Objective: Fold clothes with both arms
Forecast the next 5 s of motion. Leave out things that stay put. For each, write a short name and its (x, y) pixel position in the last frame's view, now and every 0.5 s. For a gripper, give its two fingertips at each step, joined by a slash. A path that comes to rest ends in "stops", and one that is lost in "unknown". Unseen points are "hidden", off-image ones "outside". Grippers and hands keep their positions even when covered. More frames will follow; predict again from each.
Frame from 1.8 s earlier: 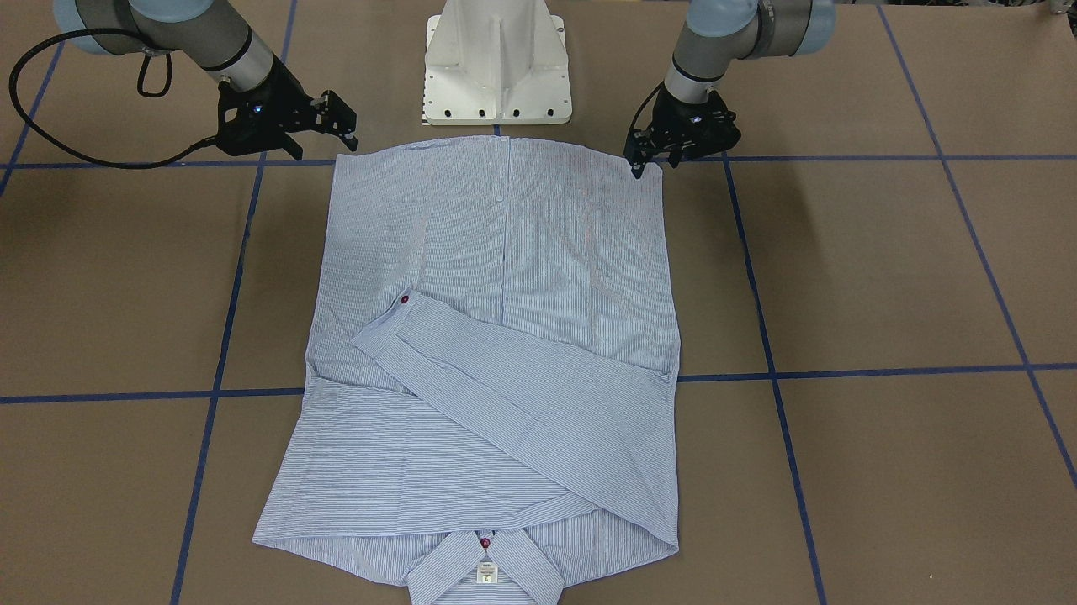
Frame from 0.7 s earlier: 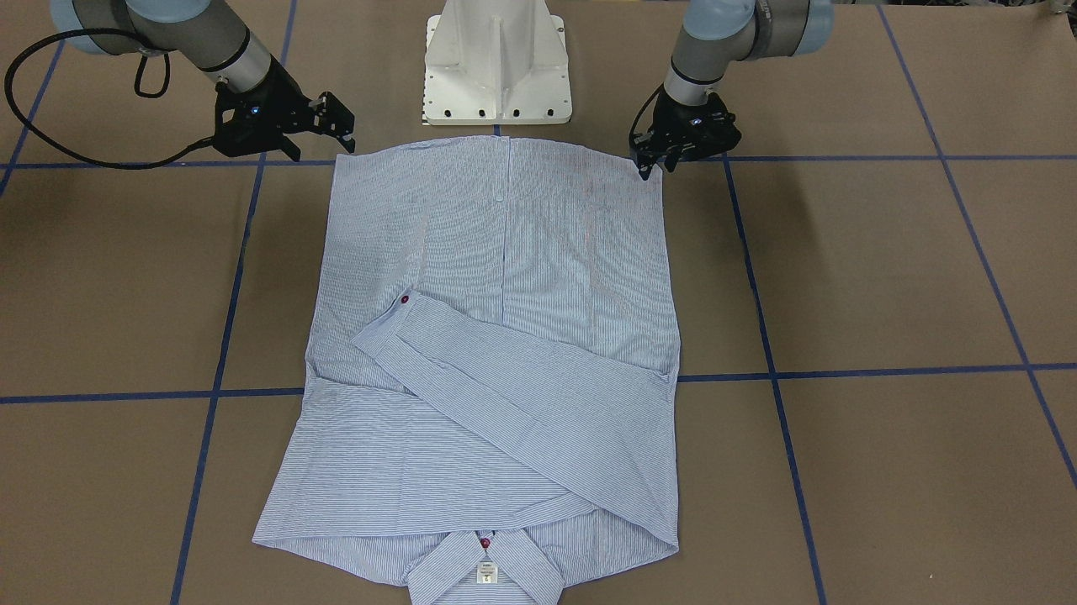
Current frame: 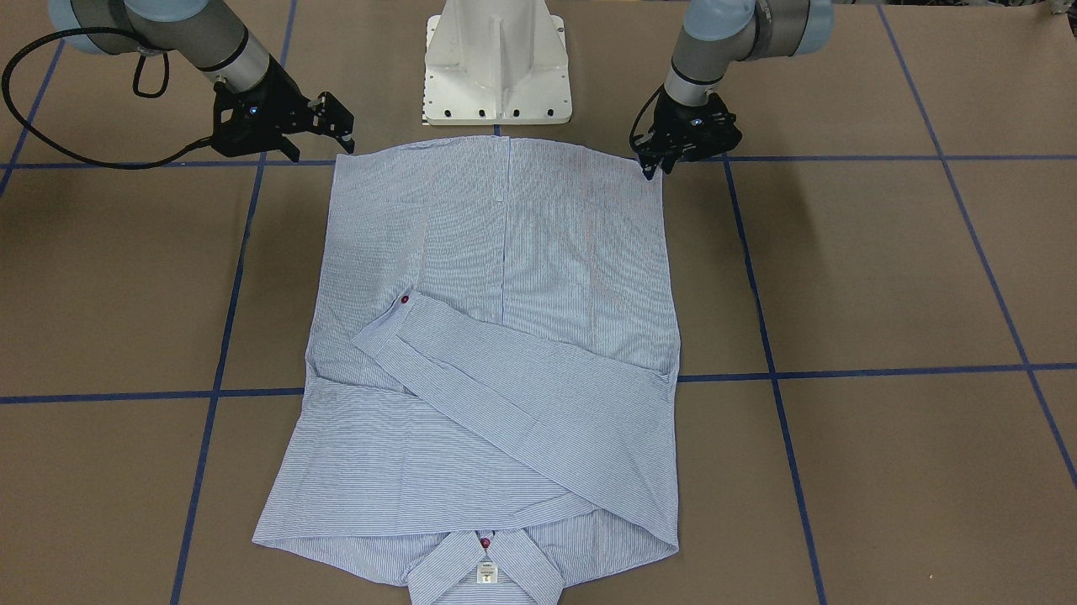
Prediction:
robot's left gripper: (663, 173)/(646, 178) (664, 173)/(647, 178) (658, 174)/(649, 177) (648, 170)/(648, 170) (641, 159)/(641, 159) stops
robot's right gripper: (352, 152)/(301, 160) (351, 152)/(301, 160) (351, 152)/(300, 160) (348, 154)/(298, 161) (342, 164)/(293, 164) (356, 165)/(307, 160) (370, 160)/(321, 155) (366, 161)/(327, 157) (357, 162)/(337, 160) stops

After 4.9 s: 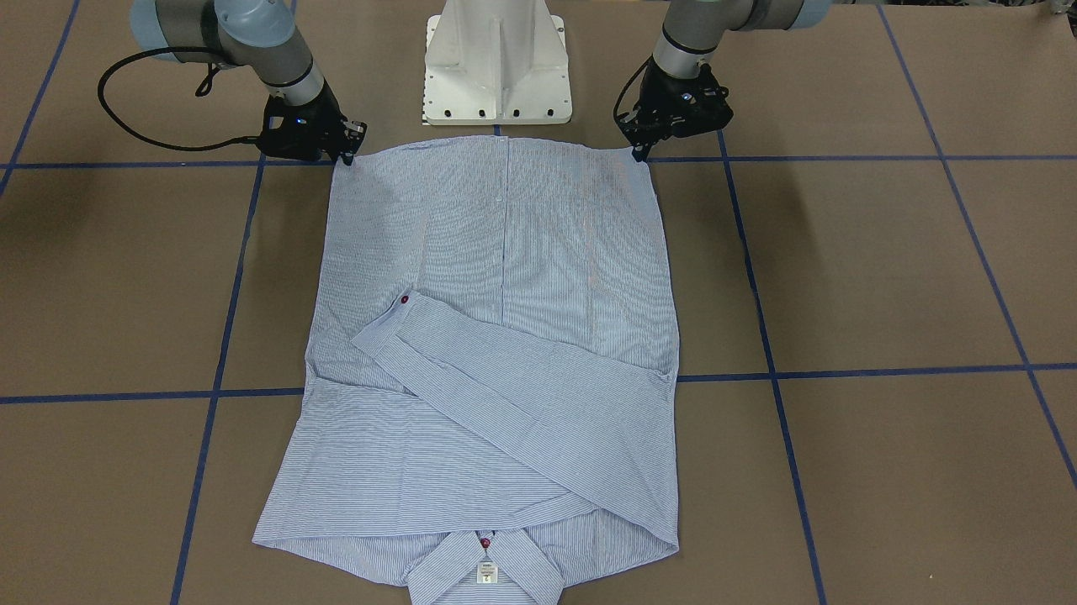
light blue striped shirt: (488, 366) (488, 365) (487, 359) (485, 340) (483, 322) (481, 303) (484, 324) (486, 351) (488, 378) (490, 396) (490, 398)
robot's left gripper: (637, 160)/(637, 160) (639, 161)/(638, 161) (634, 145)/(634, 145) (634, 113)/(634, 113) (621, 79)/(621, 79) (607, 73)/(607, 74) (631, 156)/(630, 157) (673, 257)/(673, 257) (704, 326)/(704, 327) (703, 370)/(702, 370) (712, 410)/(711, 410)
robot's right gripper: (350, 163)/(340, 162) (344, 161)/(343, 161) (340, 144)/(339, 144) (343, 114)/(343, 113) (326, 88)/(325, 88) (321, 112)/(320, 112) (330, 190)/(329, 190) (315, 287)/(314, 286) (293, 369)/(292, 369) (303, 415)/(302, 414) (293, 439)/(292, 438)

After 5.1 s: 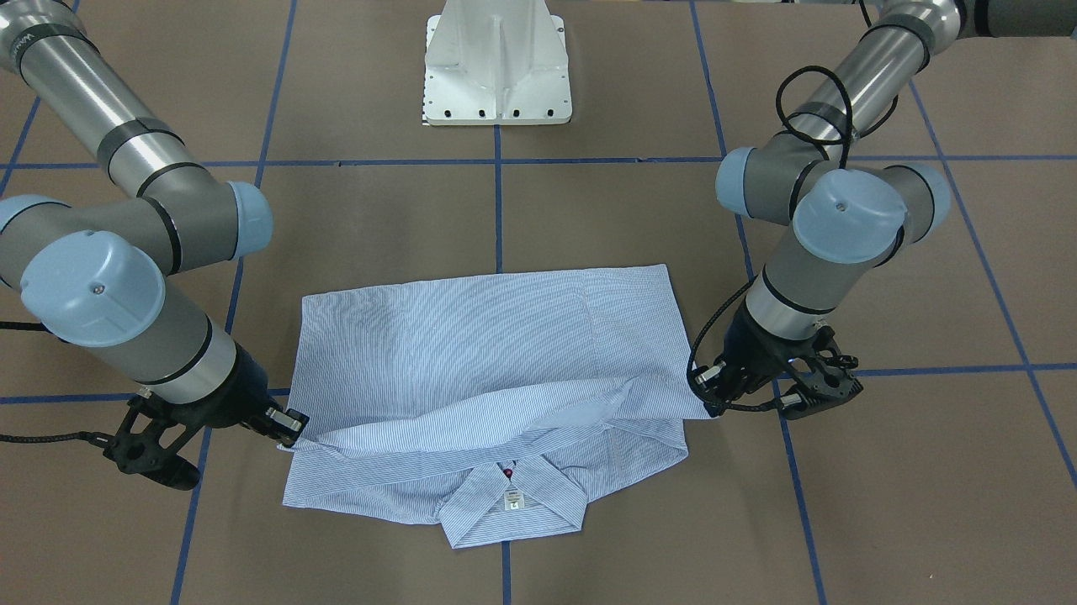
light blue striped shirt: (490, 398) (490, 398) (490, 398) (490, 398) (490, 398) (490, 398) (490, 398) (490, 398) (490, 398) (453, 365) (415, 329)
robot's left gripper: (713, 419)/(713, 419) (717, 429)/(717, 429) (714, 431)/(713, 431) (711, 431)/(709, 432) (743, 423)/(694, 437) (740, 415)/(682, 429) (737, 410)/(679, 423) (738, 410)/(680, 422) (743, 412)/(685, 425) stops
robot's right gripper: (289, 447)/(288, 447) (280, 456)/(279, 455) (281, 456)/(280, 456) (283, 456)/(281, 455) (285, 463)/(241, 449) (310, 399)/(254, 388) (319, 320)/(266, 312) (331, 310)/(283, 303) (331, 308)/(299, 303) (316, 304)/(315, 304) (295, 253)/(294, 253)

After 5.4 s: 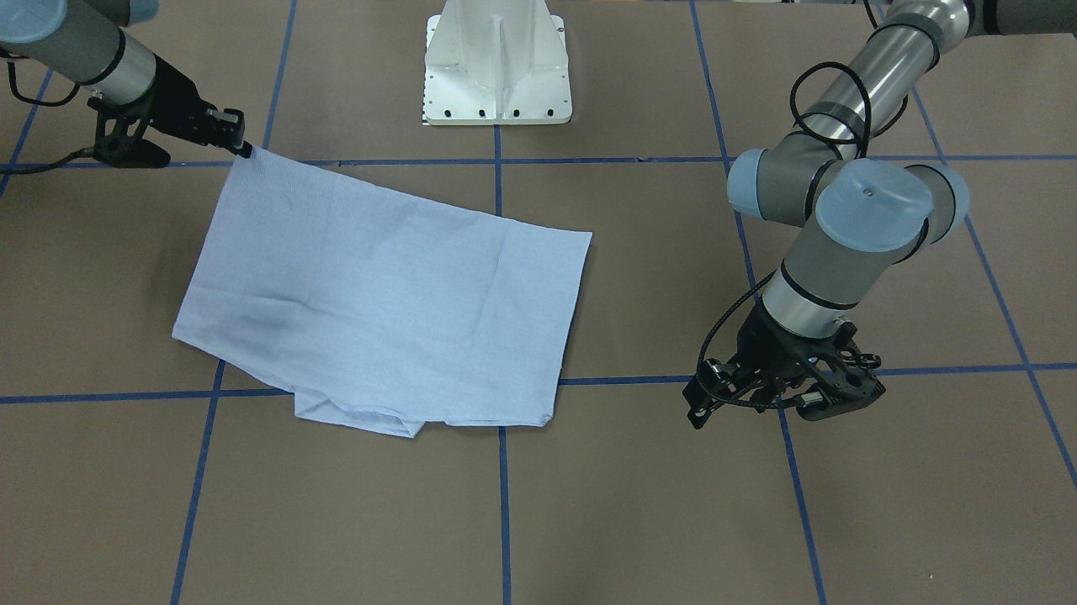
light blue striped shirt: (384, 301) (371, 251) (359, 205) (363, 208) (366, 211) (370, 213) (370, 213) (370, 213) (375, 218) (381, 223) (387, 229)
robot's left gripper: (753, 409)/(696, 423) (760, 400)/(704, 412) (761, 395)/(705, 407) (689, 335)/(634, 338) (591, 255)/(539, 252) (569, 230)/(520, 225) (566, 224)/(517, 219) (566, 225)/(518, 221) (548, 226)/(528, 224) (537, 216)/(536, 216) (551, 246)/(550, 246)
robot's right gripper: (250, 152)/(249, 152) (288, 62)/(288, 62) (305, 39)/(303, 39) (318, 110)/(280, 106) (296, 167)/(245, 177) (295, 184)/(242, 196) (295, 184)/(242, 197) (295, 184)/(242, 197) (294, 185)/(241, 198) stops

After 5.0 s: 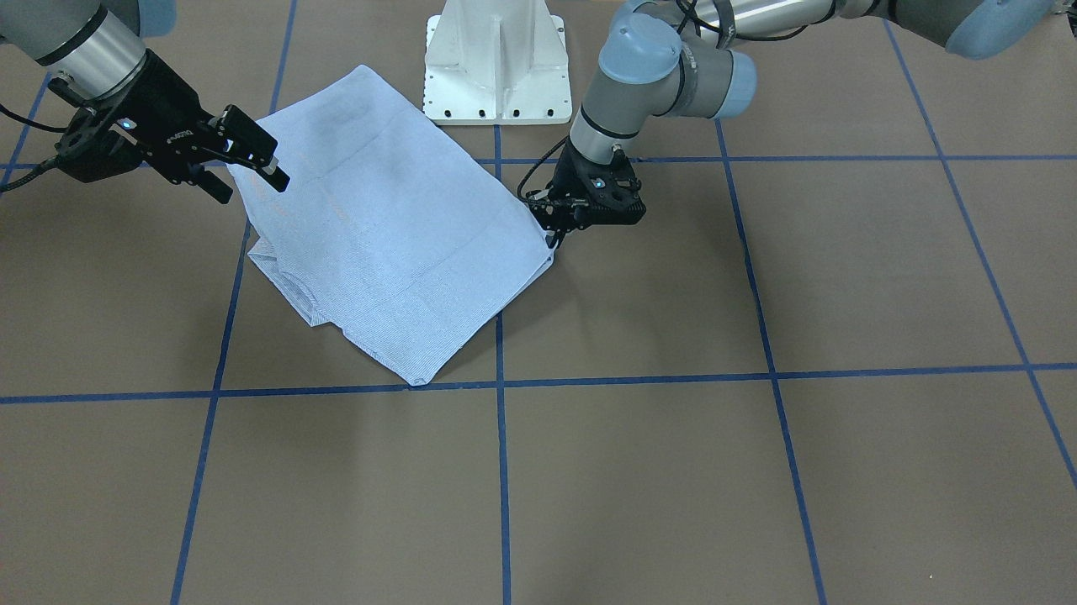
light blue striped shirt: (387, 229) (409, 266) (431, 304) (449, 336) (458, 351) (466, 368) (471, 378) stops
robot's left gripper: (551, 245)/(550, 245) (590, 339)/(589, 339) (598, 416)/(597, 416) (577, 457)/(576, 457) (581, 493)/(580, 493) (575, 510)/(573, 509) (606, 510)/(553, 504) (635, 451)/(568, 443) (665, 340)/(610, 338) (621, 226)/(576, 231) (580, 191)/(541, 201)
robot's right gripper: (287, 190)/(234, 201) (286, 197)/(233, 207) (287, 201)/(233, 211) (286, 203)/(233, 213) (286, 204)/(232, 213) (284, 207)/(231, 216) (286, 212)/(233, 221) (298, 220)/(244, 228) (292, 226)/(239, 232) stops

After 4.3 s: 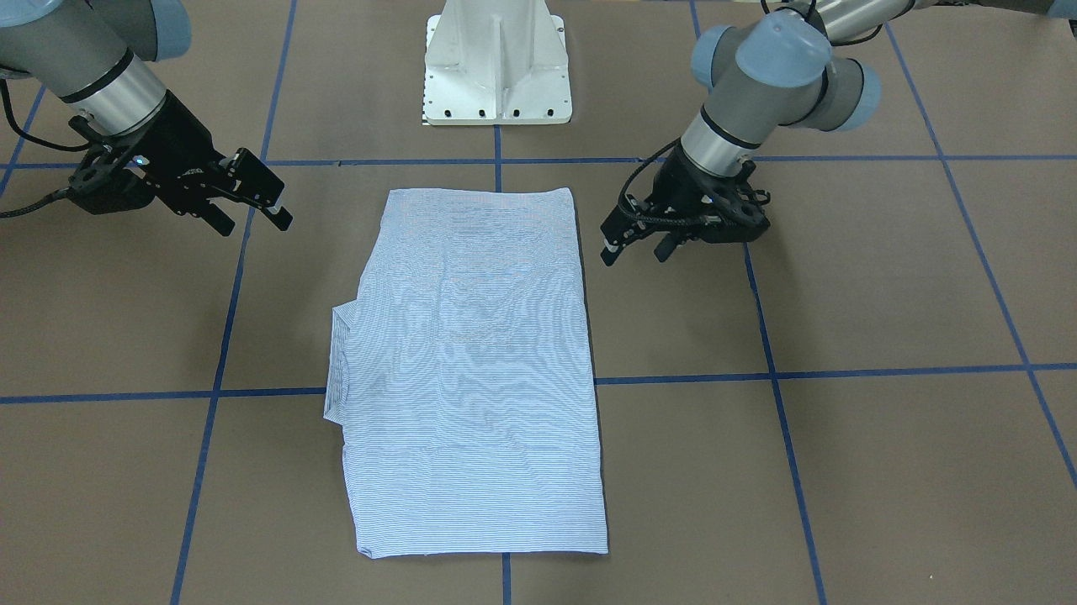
robot's left gripper: (655, 261)/(606, 263) (586, 196)/(546, 205) (579, 195)/(542, 205) (575, 198)/(544, 207) (571, 197)/(543, 205) (568, 195)/(542, 203) (555, 198)/(547, 200) (553, 199)/(550, 200) (551, 198)/(551, 198) stops
robot's right gripper: (288, 228)/(235, 233) (285, 225)/(232, 229) (286, 223)/(233, 228) (286, 224)/(233, 228) (286, 223)/(233, 227) (286, 223)/(233, 228) (286, 222)/(233, 226) (286, 222)/(233, 226) (296, 217)/(244, 218) (353, 202)/(308, 193) (416, 191)/(371, 168)

